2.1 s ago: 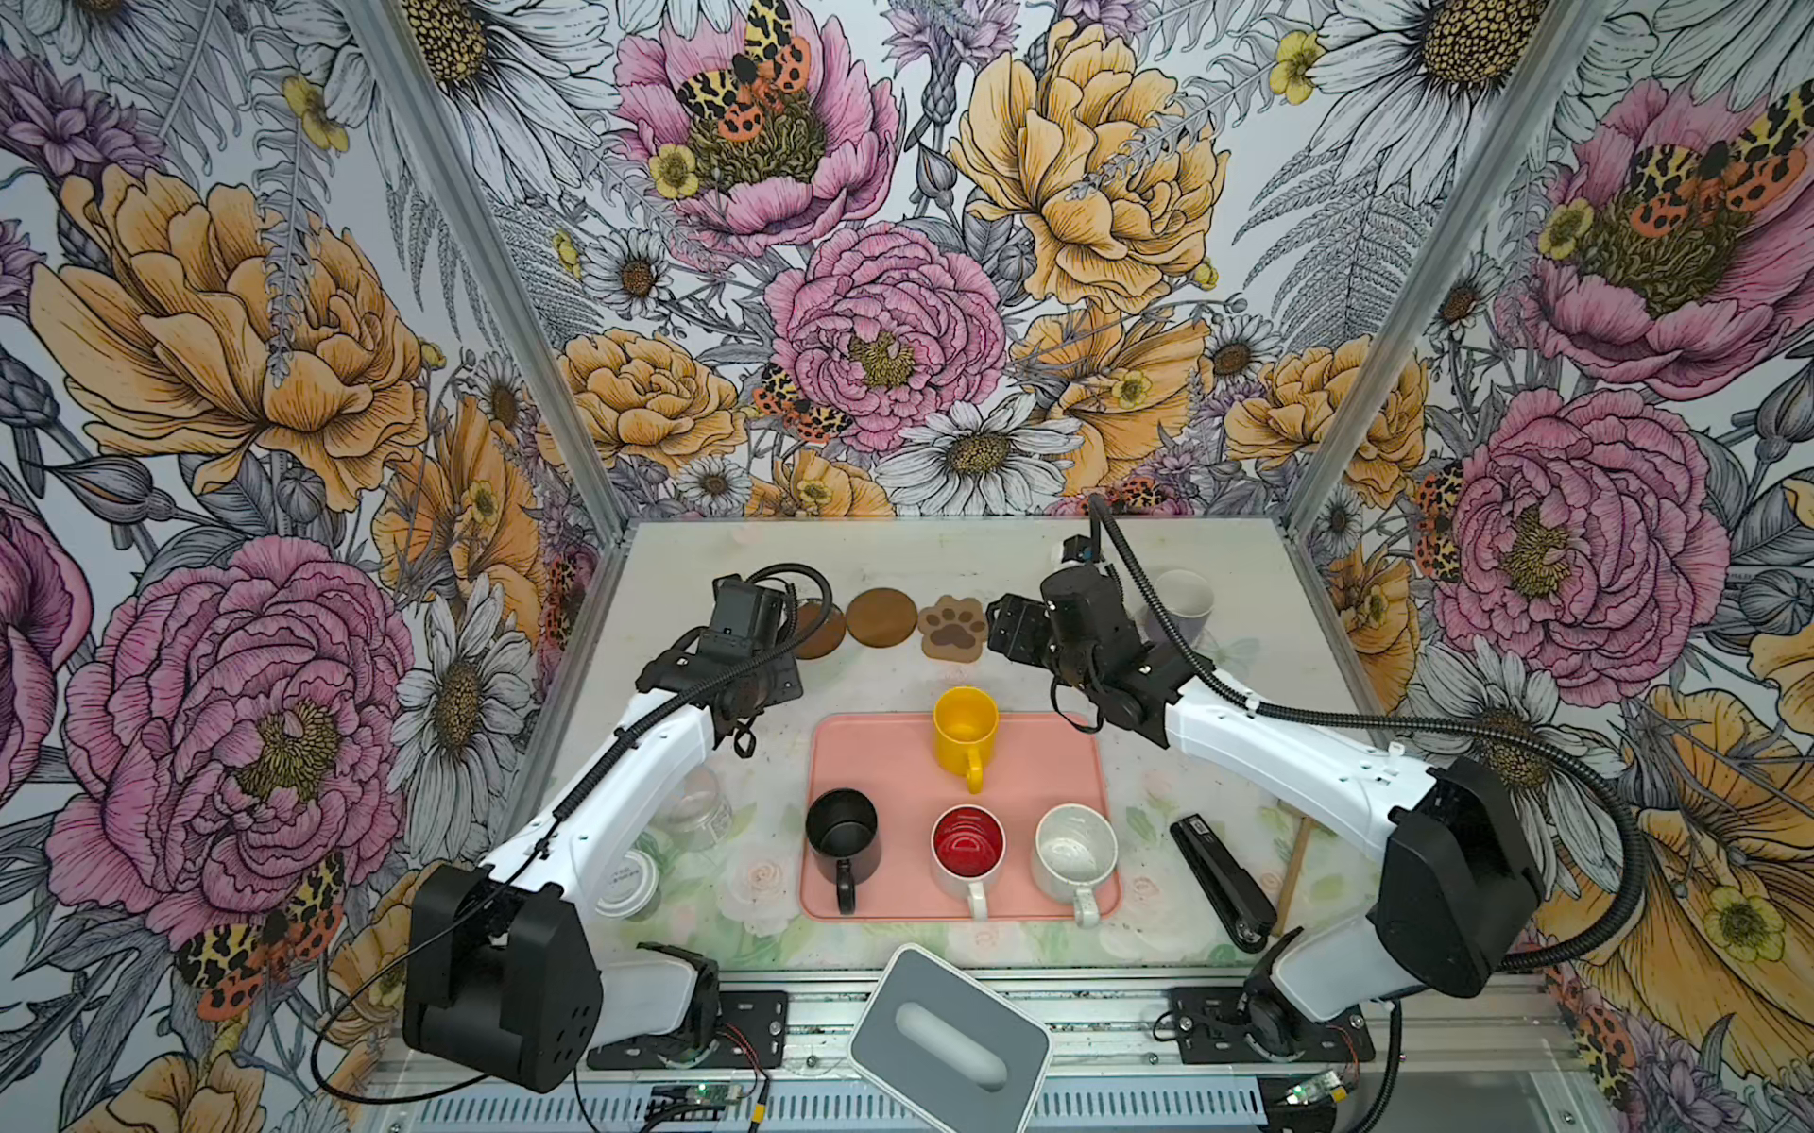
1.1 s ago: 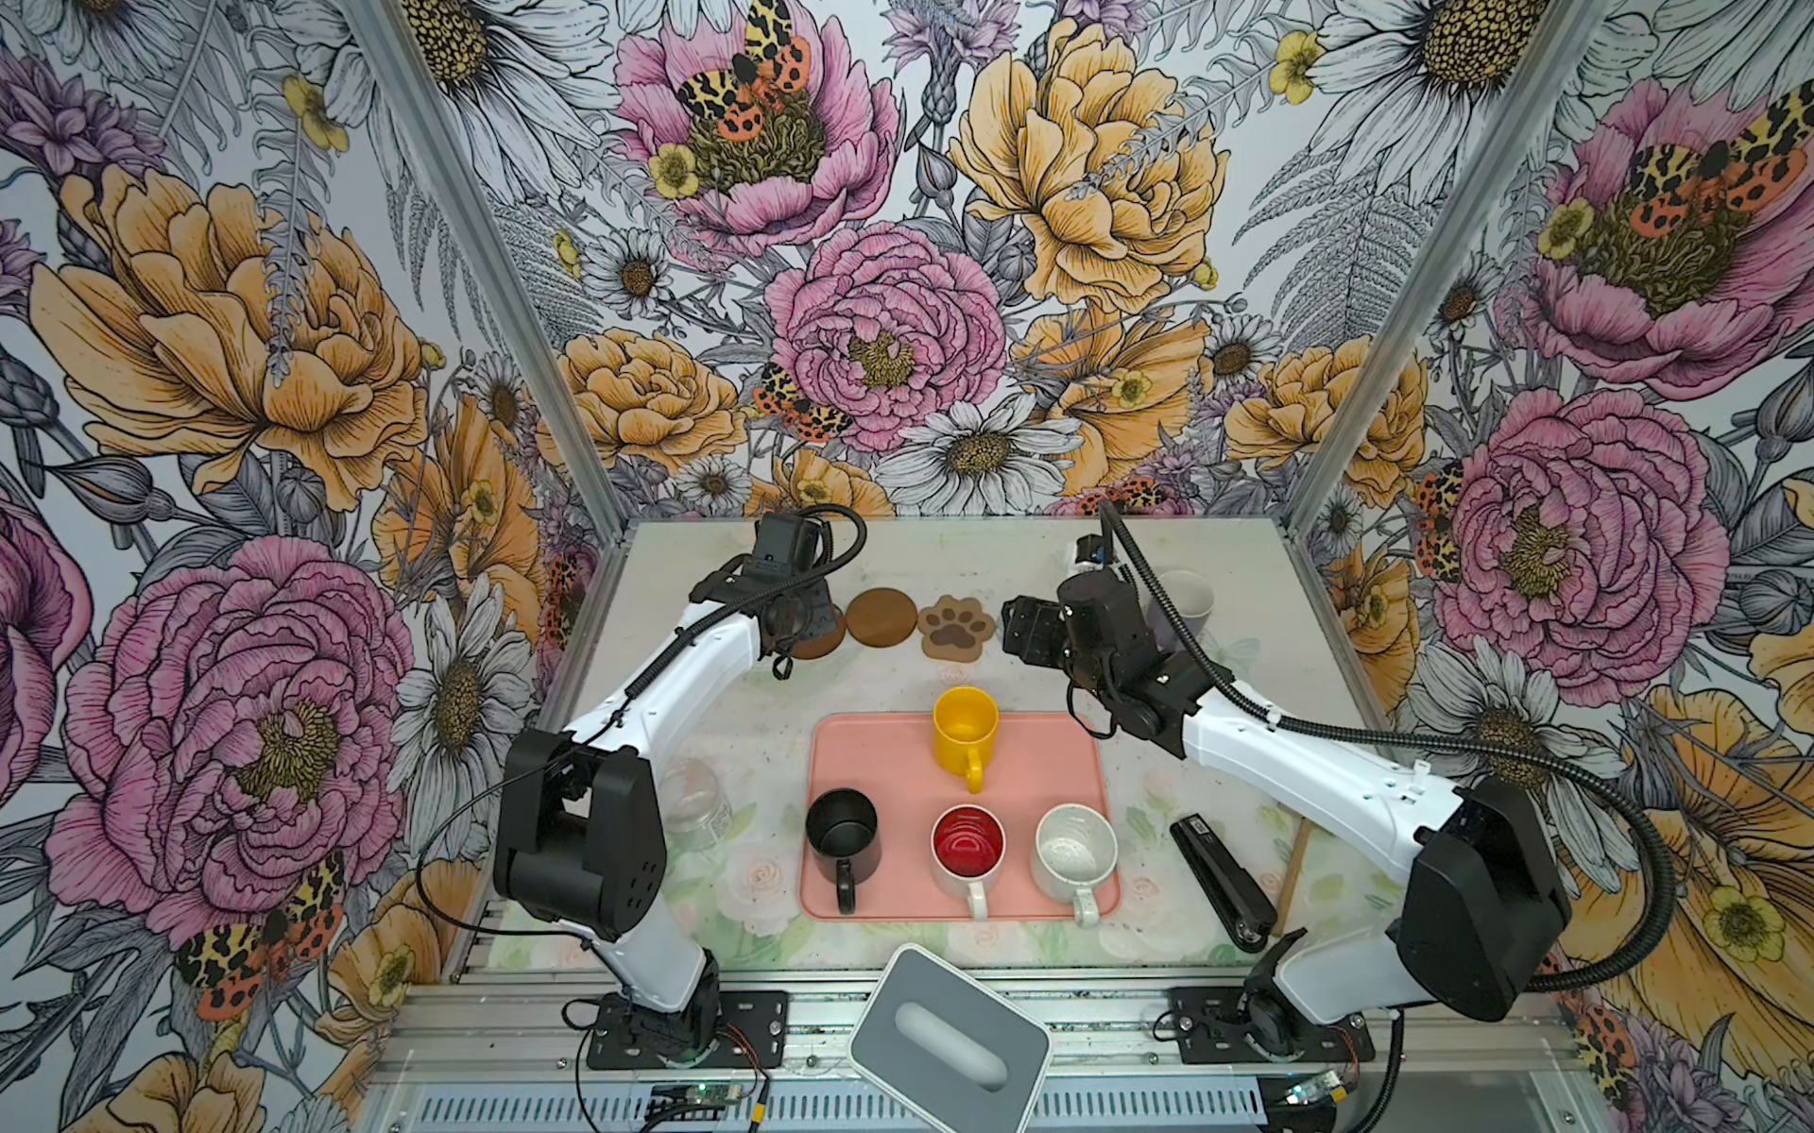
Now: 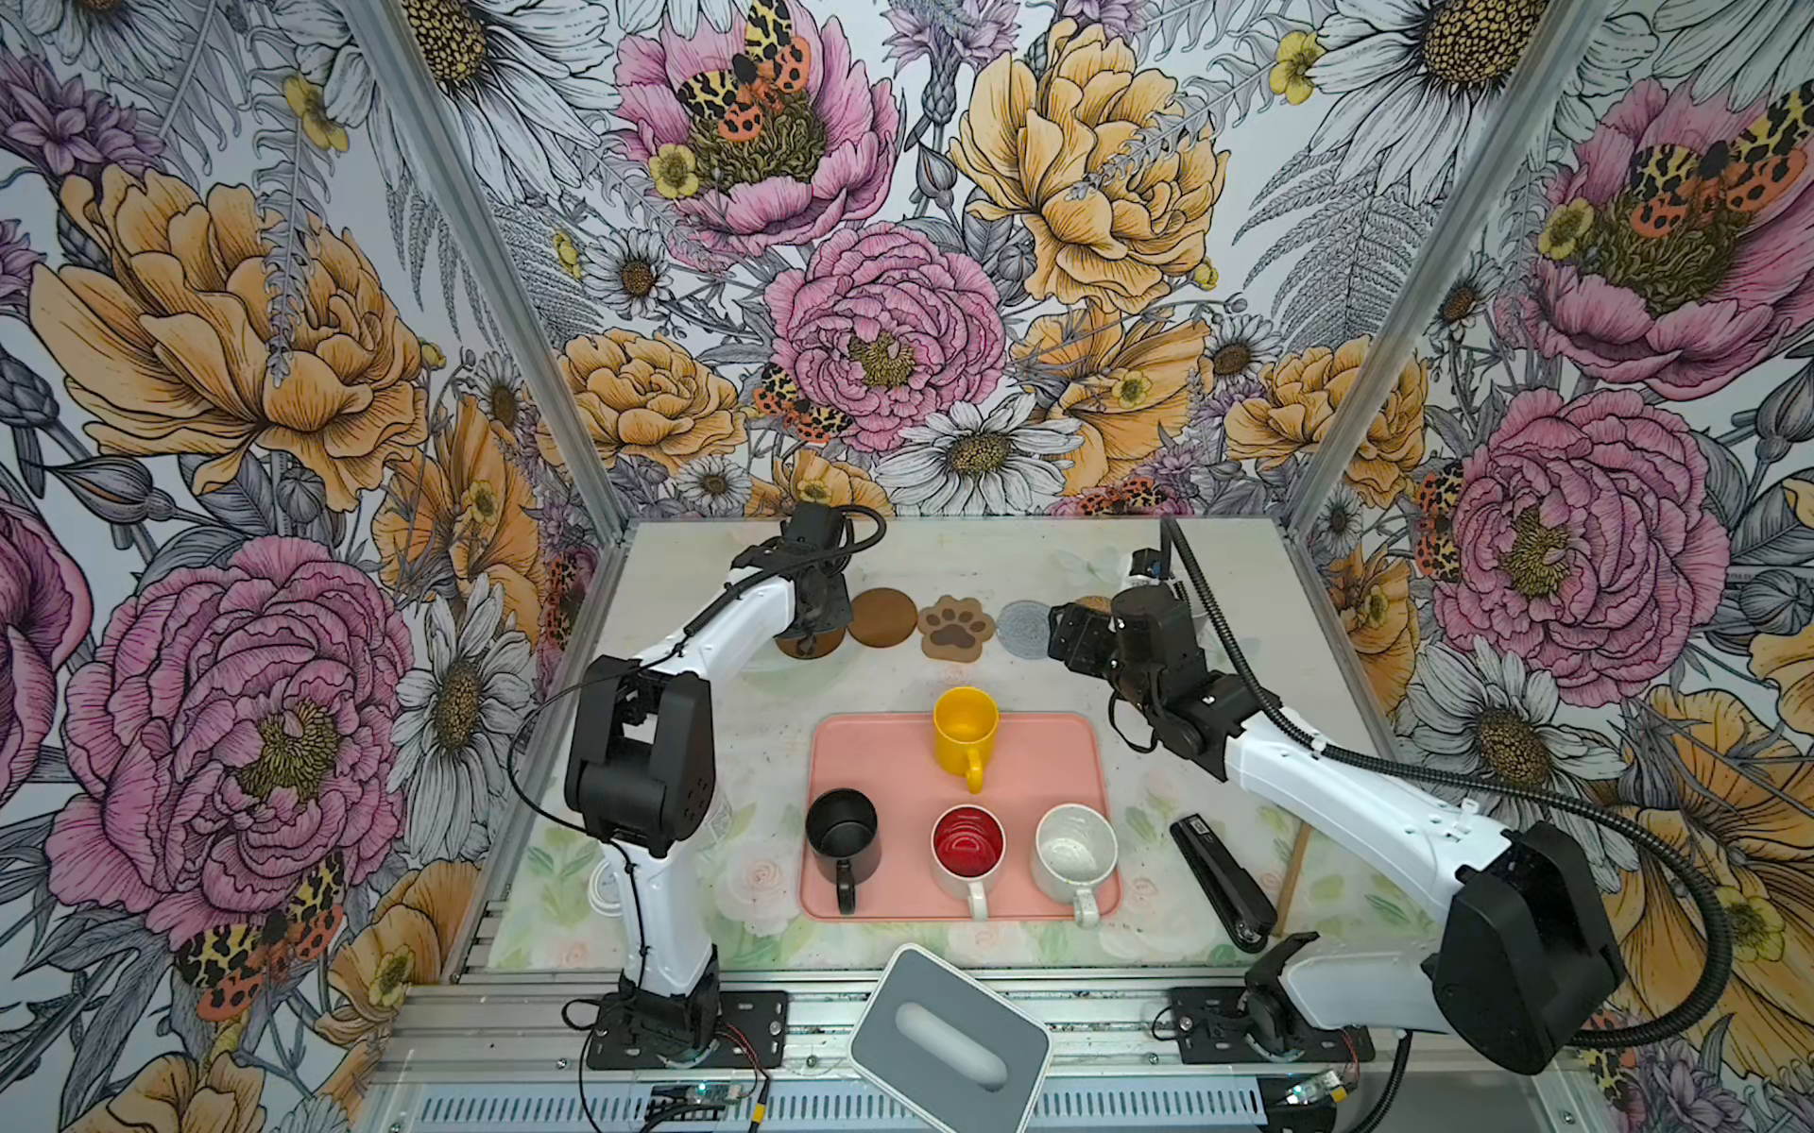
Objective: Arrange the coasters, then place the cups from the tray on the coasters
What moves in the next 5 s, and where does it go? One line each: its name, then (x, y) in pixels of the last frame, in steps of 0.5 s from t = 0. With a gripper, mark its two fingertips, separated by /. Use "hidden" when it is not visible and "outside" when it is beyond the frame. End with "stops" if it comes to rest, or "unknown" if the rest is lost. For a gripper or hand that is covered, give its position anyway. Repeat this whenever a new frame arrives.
left gripper: (802, 617)/(819, 617) (802, 620)/(819, 620) (802, 624)/(819, 624) (800, 627)/(822, 627) (793, 629)/(828, 629) (790, 628)/(828, 628) (787, 626)/(827, 626) (774, 620)/(813, 623) (761, 651)/(800, 657) (758, 666)/(797, 673) (754, 668)/(793, 675)
right gripper: (1049, 649)/(1057, 615) (1049, 651)/(1057, 617) (1049, 651)/(1058, 617) (1051, 651)/(1059, 617) (1049, 652)/(1057, 618) (1052, 655)/(1060, 621) (1051, 657)/(1059, 623) (1035, 657)/(1043, 623) (984, 664)/(995, 628) (964, 700)/(981, 669) (959, 744)/(986, 723)

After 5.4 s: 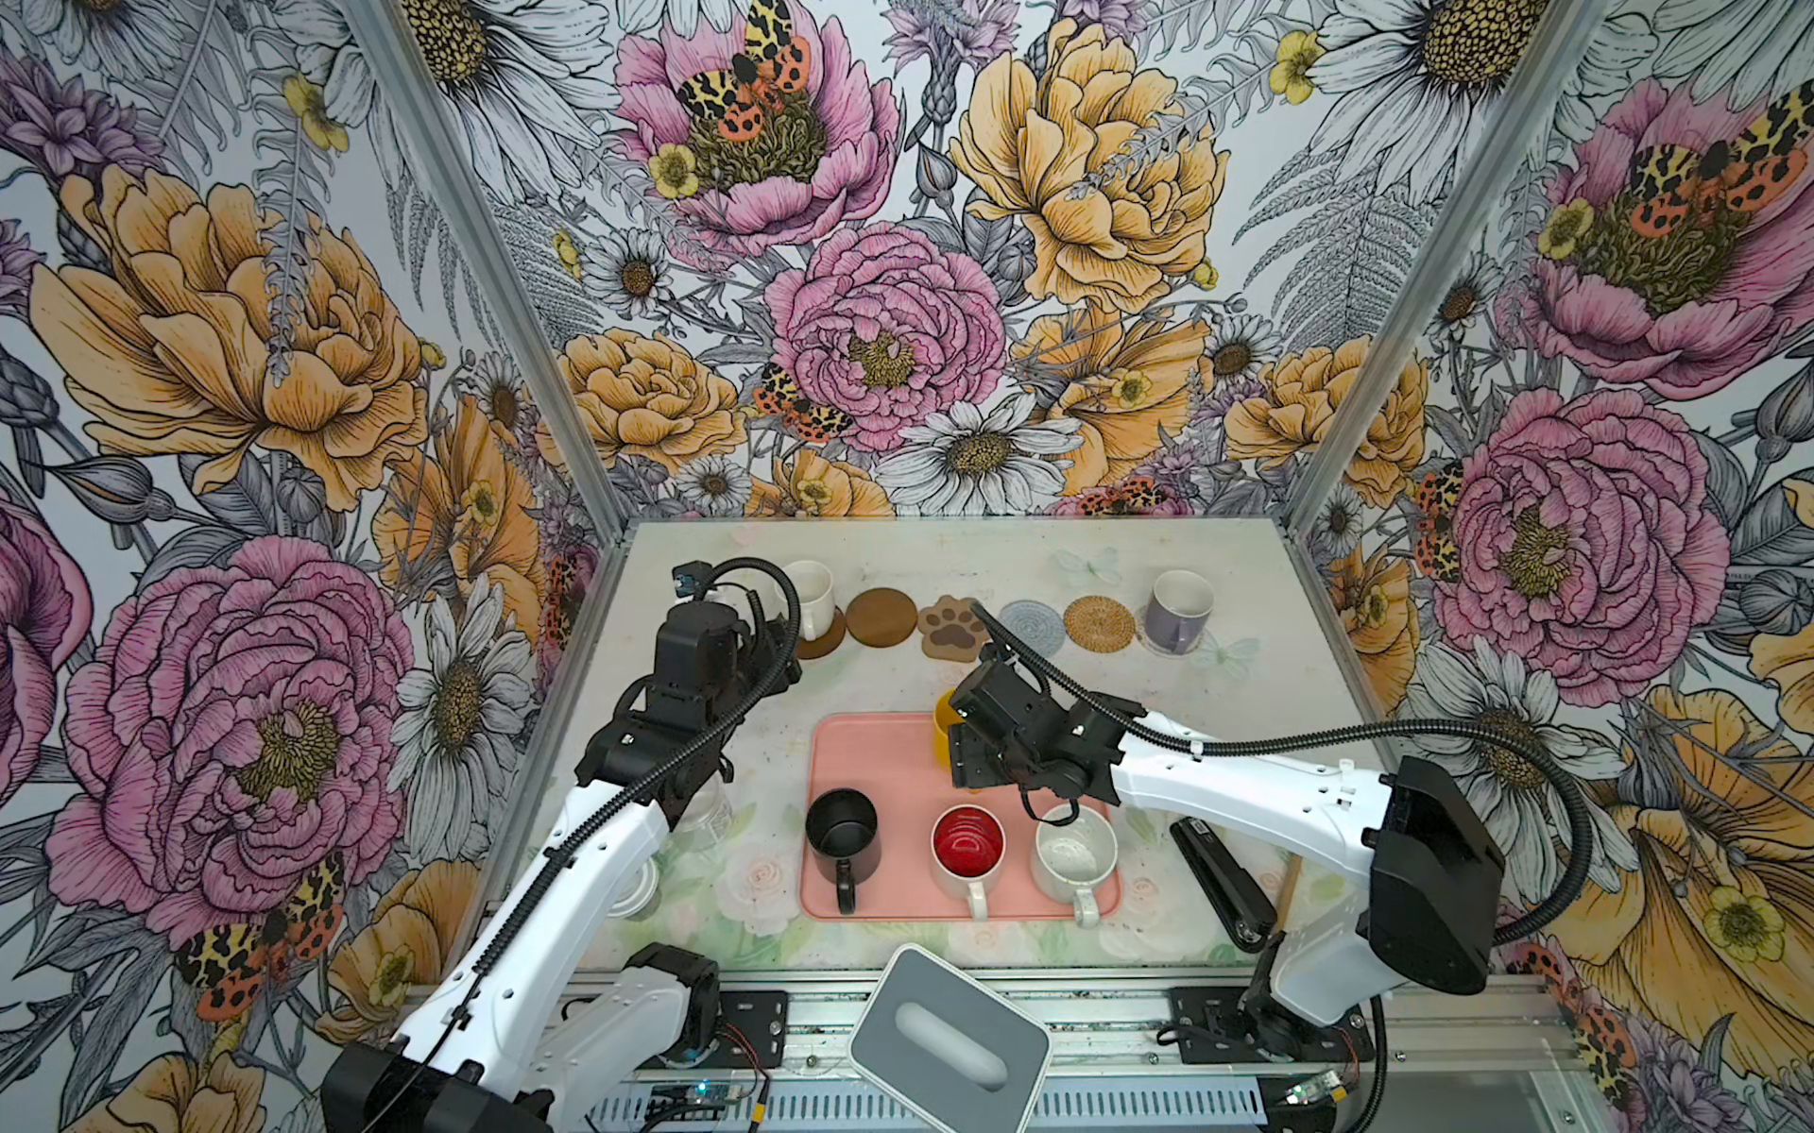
yellow mug: (964, 734) (964, 734) (964, 734) (964, 734) (964, 734) (967, 731) (985, 707) (1015, 667) (1067, 613) (1090, 594) (1100, 588)
right gripper: (955, 776)/(989, 762) (958, 779)/(992, 767) (961, 776)/(989, 768) (965, 774)/(985, 768) (966, 773)/(984, 768) (968, 770)/(985, 765) (985, 746)/(1001, 741) (1013, 707)/(1030, 701) (1064, 650)/(1081, 645) (1088, 621)/(1104, 617) (1093, 610)/(1110, 608)

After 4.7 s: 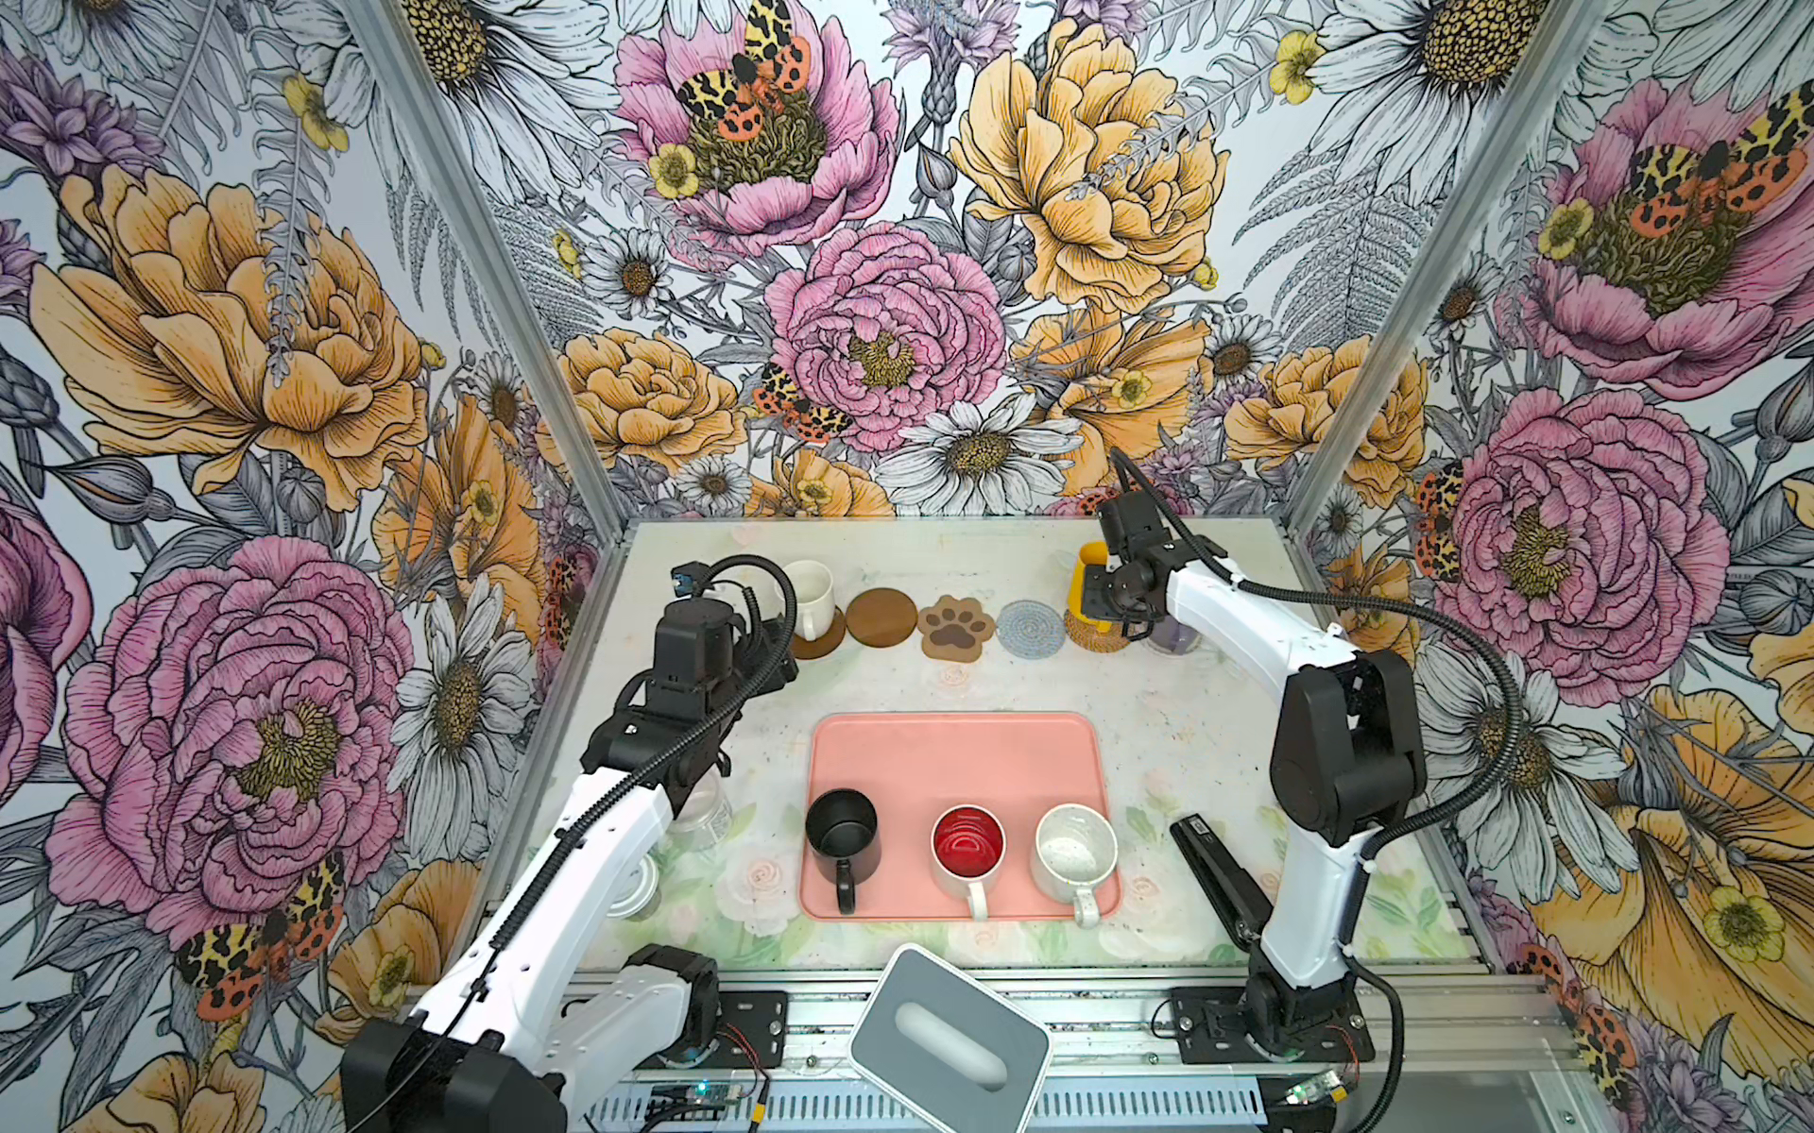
right gripper: (1097, 609)/(1114, 606) (1092, 613)/(1109, 610) (1094, 613)/(1111, 610) (1097, 613)/(1114, 610) (1094, 618)/(1117, 615) (1091, 625)/(1123, 621) (1092, 639)/(1125, 629) (1091, 672)/(1121, 655) (1055, 785)/(1082, 763) (1040, 870)/(1071, 851) (1065, 909)/(1096, 892)

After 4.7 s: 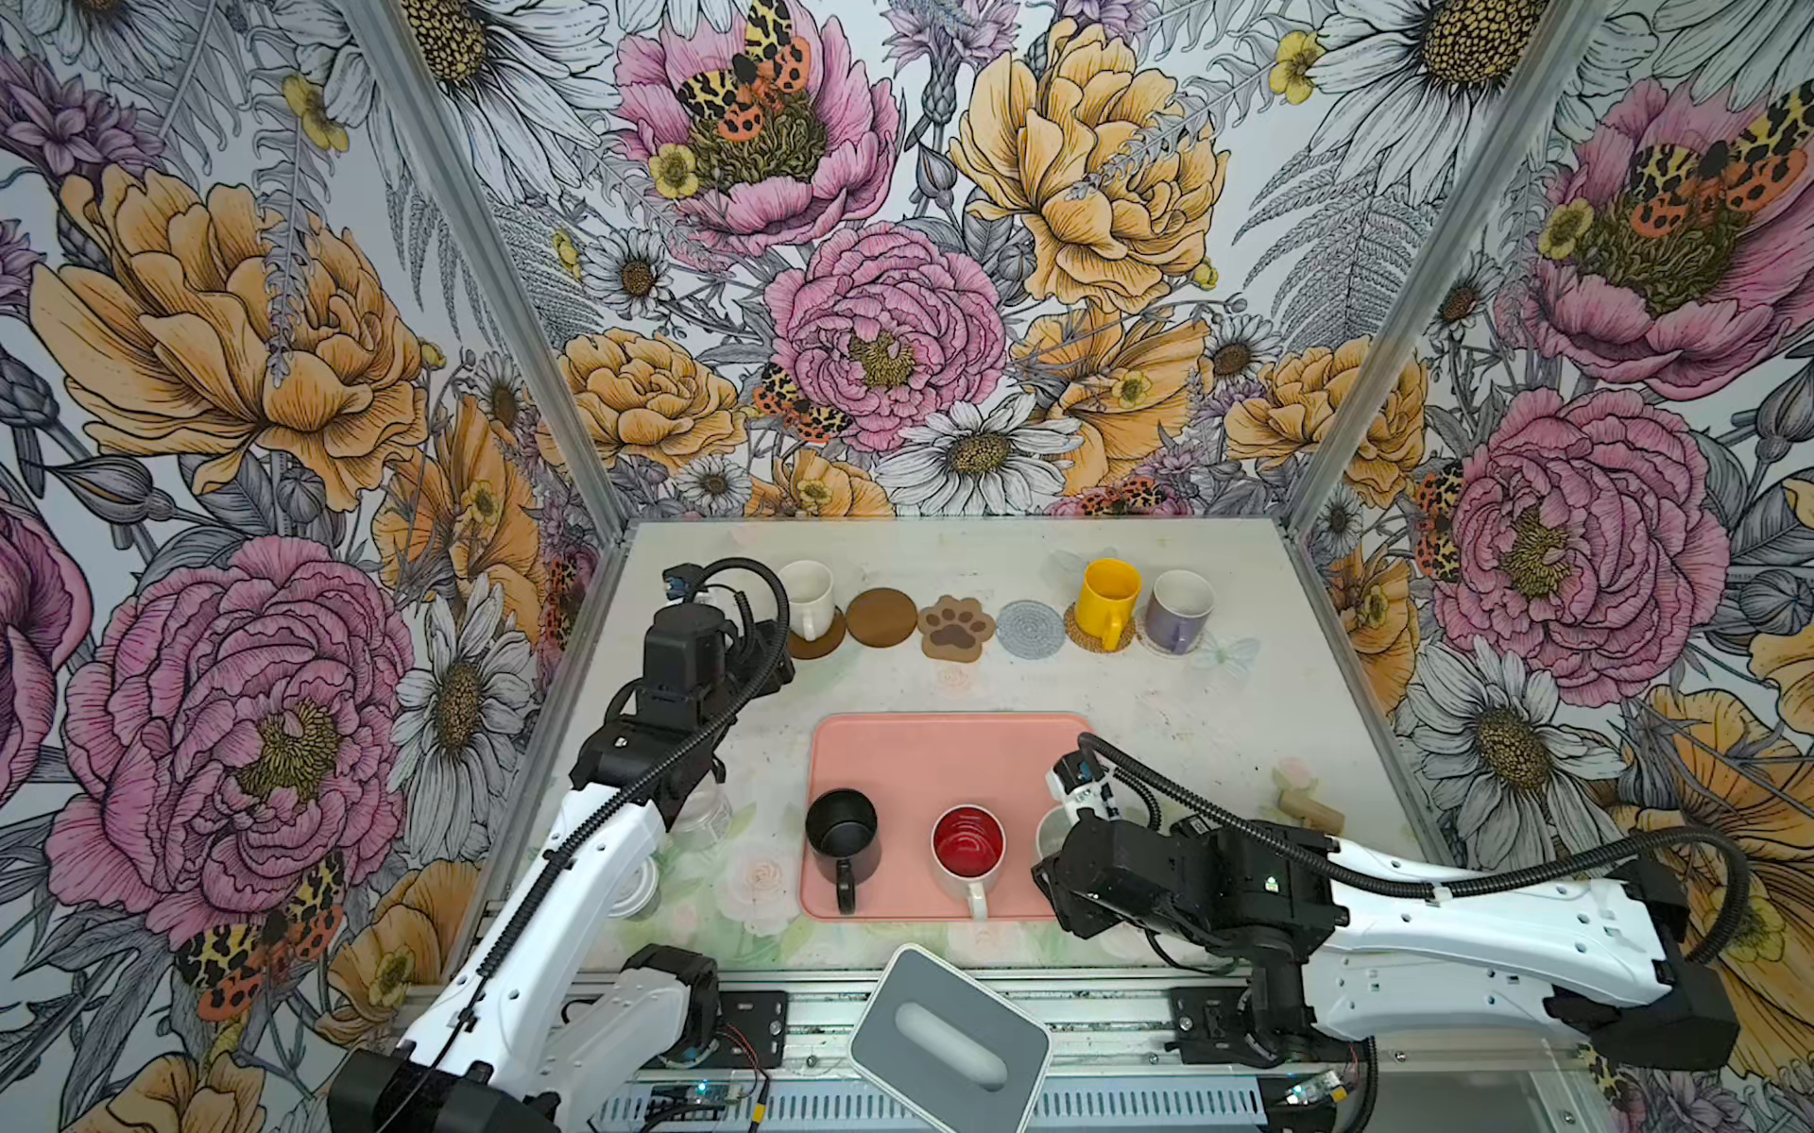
wide white mug: (1074, 855) (1074, 855) (1074, 855) (1074, 855) (1074, 855) (1074, 855) (1074, 847) (1066, 830) (1054, 762) (1054, 654) (1049, 609)
right gripper: (1043, 895)/(1077, 878) (1080, 918)/(1108, 901) (1080, 918)/(1108, 901) (1071, 912)/(1103, 898) (1071, 910)/(1099, 900) (1074, 909)/(1091, 901) (1071, 904)/(1088, 895) (1060, 884)/(1077, 875) (1054, 813)/(1071, 804) (1052, 697)/(1069, 691) (1040, 637)/(1057, 634)

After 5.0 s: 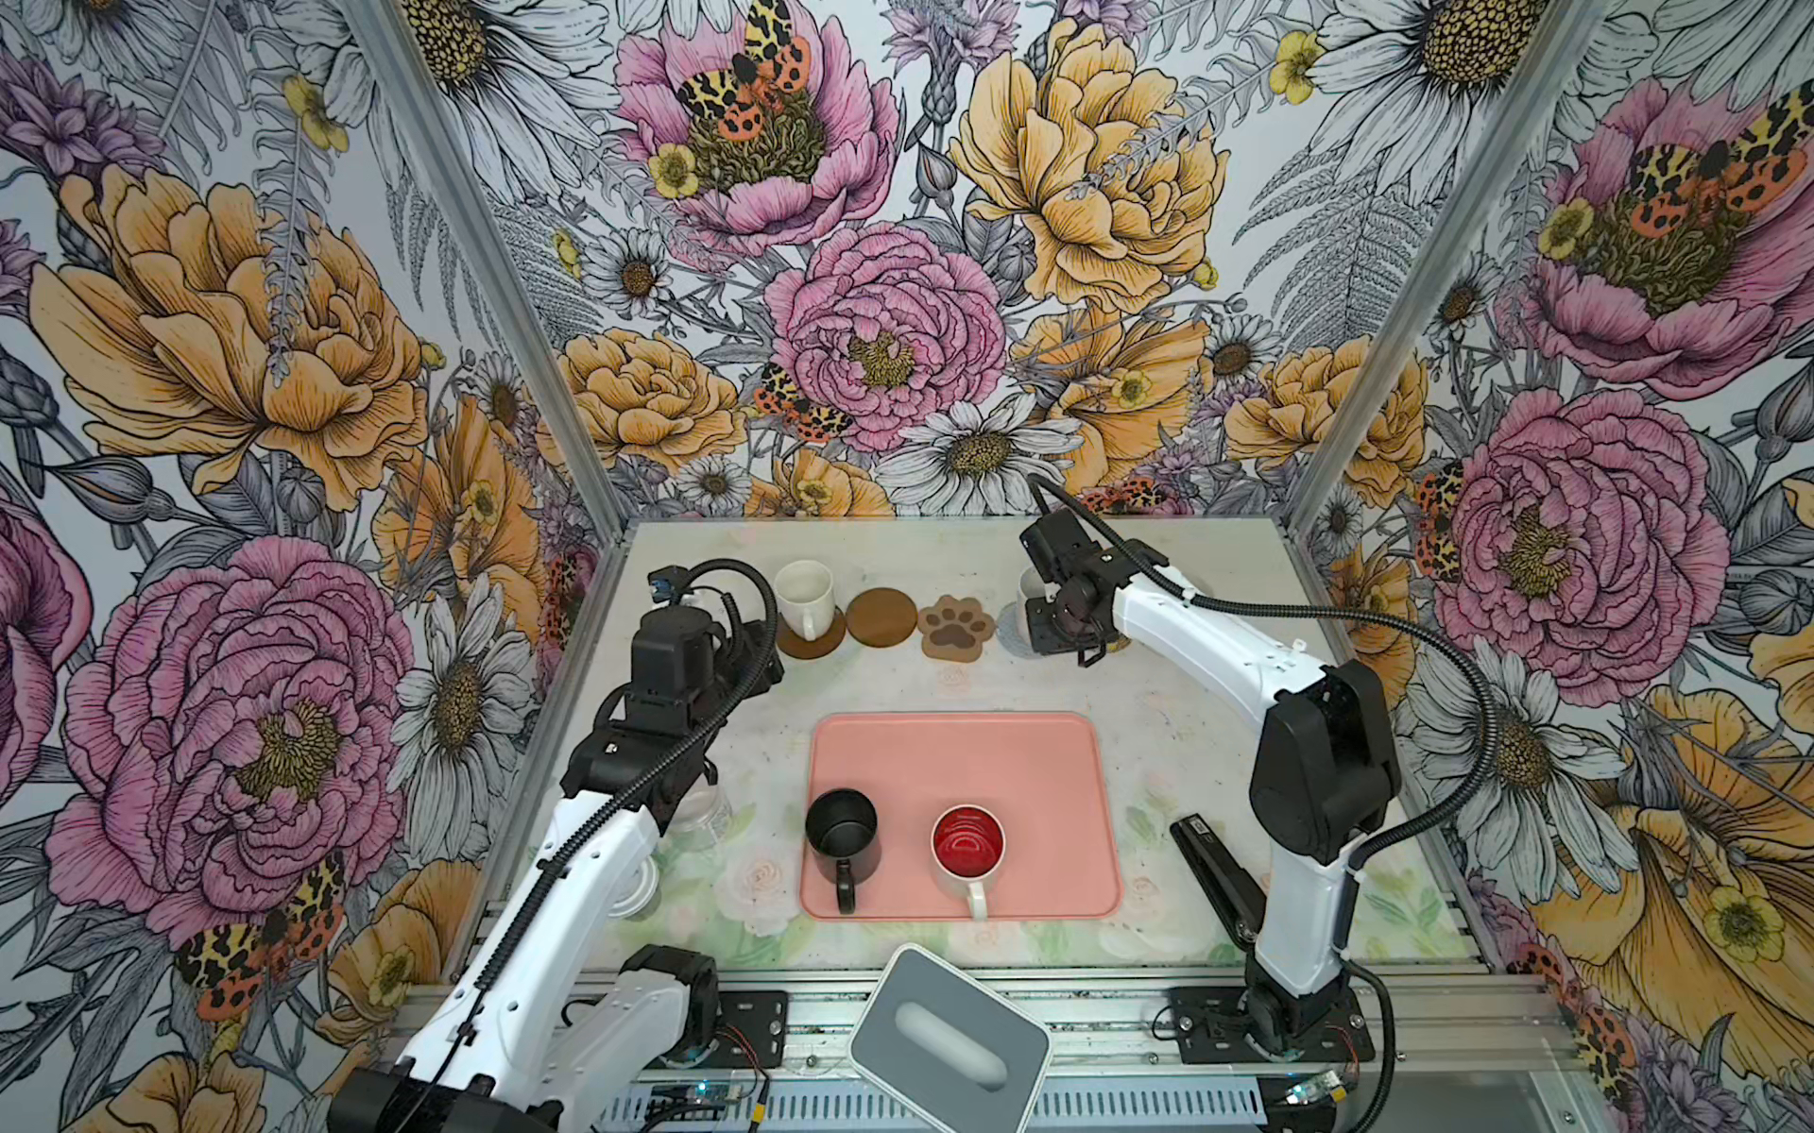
left gripper: (734, 668)/(774, 677) (732, 668)/(772, 677) (731, 668)/(771, 677) (731, 668)/(771, 677) (731, 668)/(771, 677) (731, 668)/(771, 677) (731, 668)/(771, 677) (765, 699)/(803, 711) (802, 774)/(839, 788) (817, 848)/(854, 863) (826, 872)/(863, 887)
right gripper: (1040, 637)/(1057, 634) (1034, 633)/(1051, 630) (1030, 632)/(1047, 629) (1029, 632)/(1046, 629) (1026, 632)/(1049, 629) (1020, 634)/(1054, 629) (1017, 646)/(1052, 637) (998, 639)/(1018, 613) stops

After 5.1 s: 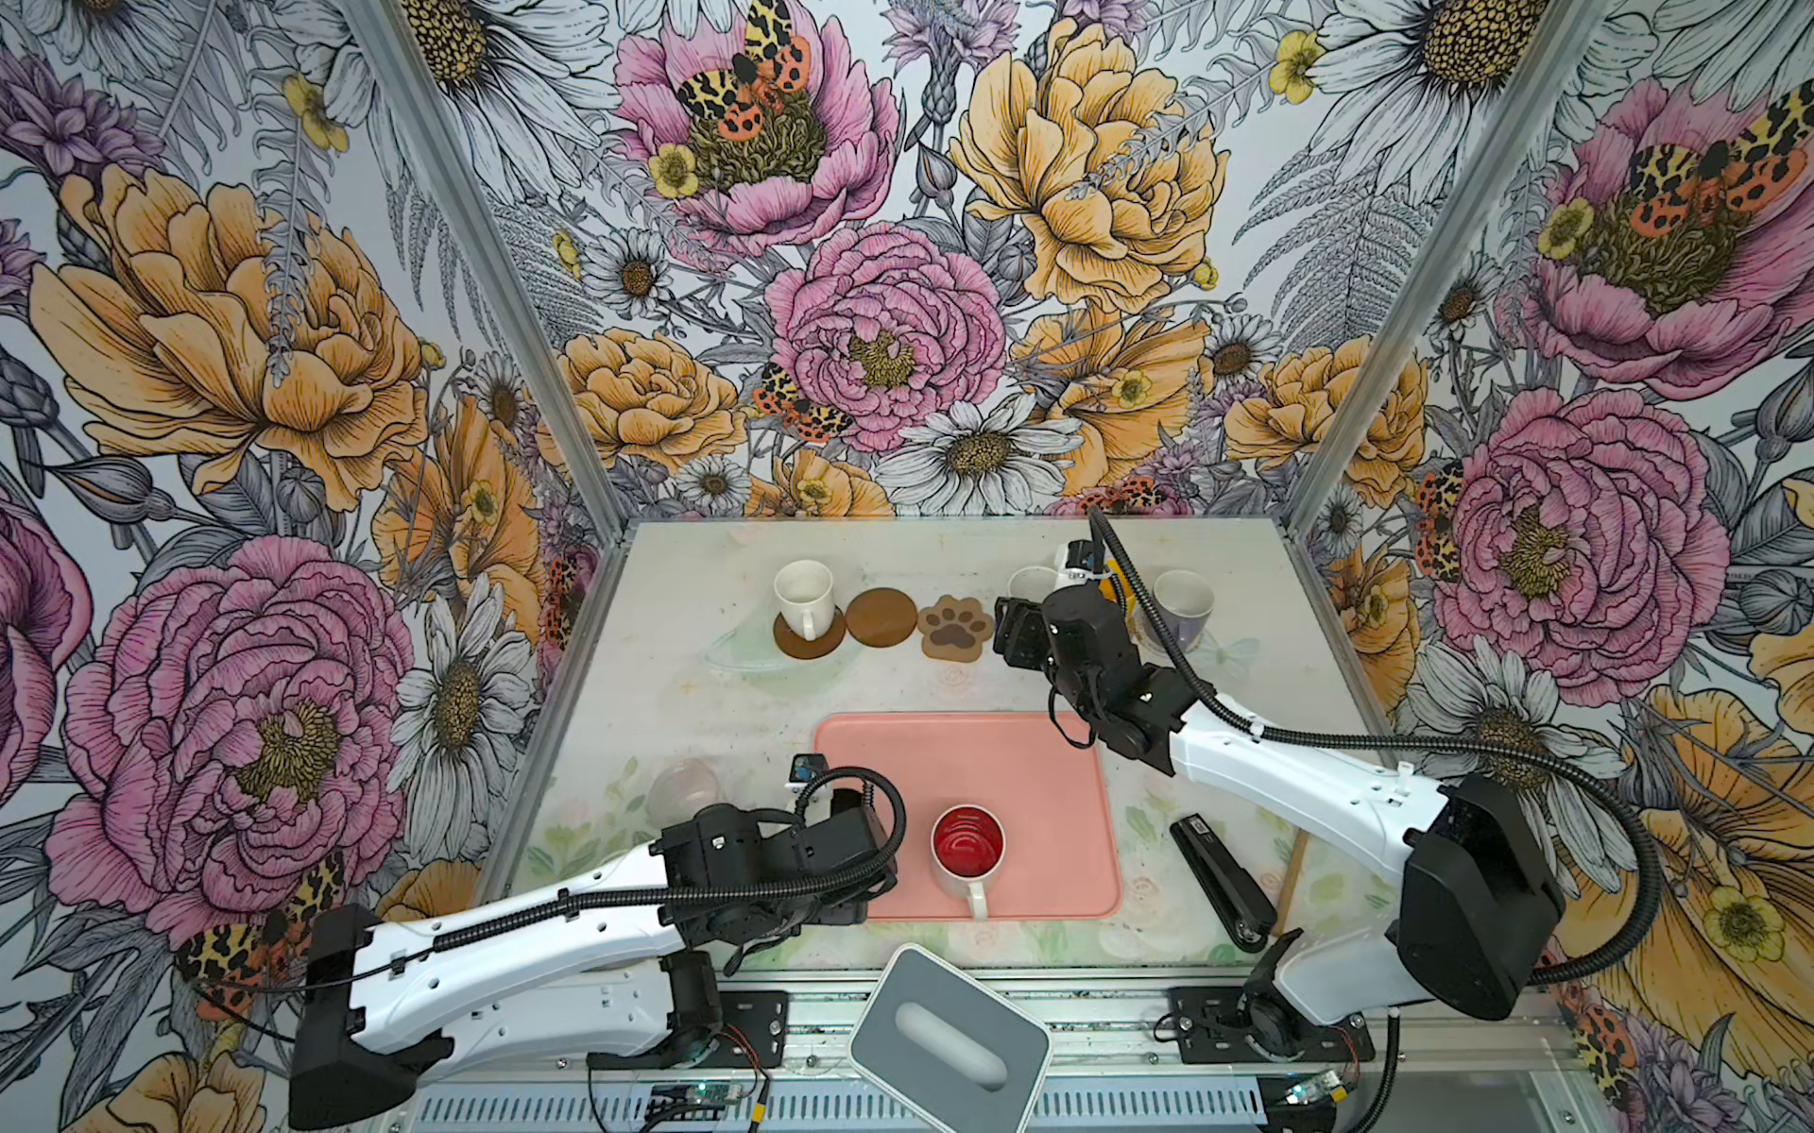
black mug: (842, 841) (842, 841) (842, 841) (844, 840) (852, 831) (862, 817) (874, 768) (879, 668) (887, 615) stops
left gripper: (828, 875)/(865, 889) (828, 878)/(865, 889) (829, 879)/(862, 889) (832, 881)/(858, 889) (841, 879)/(858, 885) (850, 865)/(867, 871) (863, 815)/(880, 820) (867, 714)/(884, 717) (876, 649)/(893, 651) (873, 637)/(890, 640) (867, 632)/(884, 634)
right gripper: (995, 649)/(1003, 609) (995, 646)/(1003, 606) (996, 646)/(1004, 606) (998, 646)/(1006, 606) (998, 646)/(1006, 606) (999, 645)/(1007, 606) (1005, 644)/(1013, 604) (1012, 649)/(1020, 609) (1037, 649)/(1046, 609) (1052, 649)/(1060, 609) (1054, 649)/(1063, 609)

